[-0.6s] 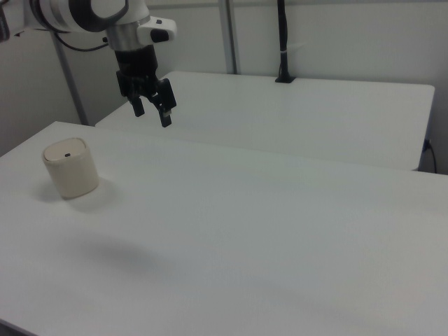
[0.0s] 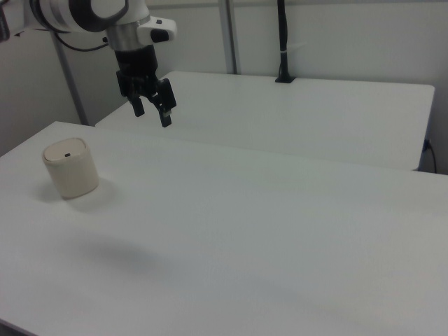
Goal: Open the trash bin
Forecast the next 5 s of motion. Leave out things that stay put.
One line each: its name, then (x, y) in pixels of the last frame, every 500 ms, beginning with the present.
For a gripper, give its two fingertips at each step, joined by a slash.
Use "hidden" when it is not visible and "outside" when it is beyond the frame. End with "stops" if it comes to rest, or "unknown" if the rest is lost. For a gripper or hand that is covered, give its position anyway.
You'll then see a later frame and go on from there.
gripper: (167, 125)/(142, 116) (167, 125)/(142, 116) (167, 125)/(142, 116) (167, 126)/(142, 116) (167, 126)/(143, 117) (170, 128)/(145, 119) (172, 134)/(148, 125) (174, 138)/(148, 129) (165, 139)/(151, 137) (126, 136)/(123, 136) (99, 138)/(99, 138)

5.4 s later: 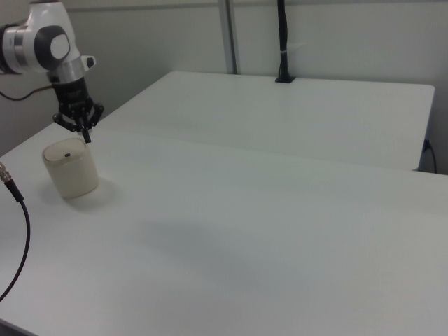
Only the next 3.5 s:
cream trash bin lid: (64, 149) (64, 149) (64, 149) (64, 148) (63, 147) (60, 141) (55, 129) (55, 129)
gripper: (89, 142)/(89, 142) (74, 151)/(74, 151) (70, 149)/(70, 149) (71, 154)/(70, 154) (71, 154)/(70, 155) (73, 132)/(72, 132) (87, 112)/(86, 112) (127, 122)/(104, 119)

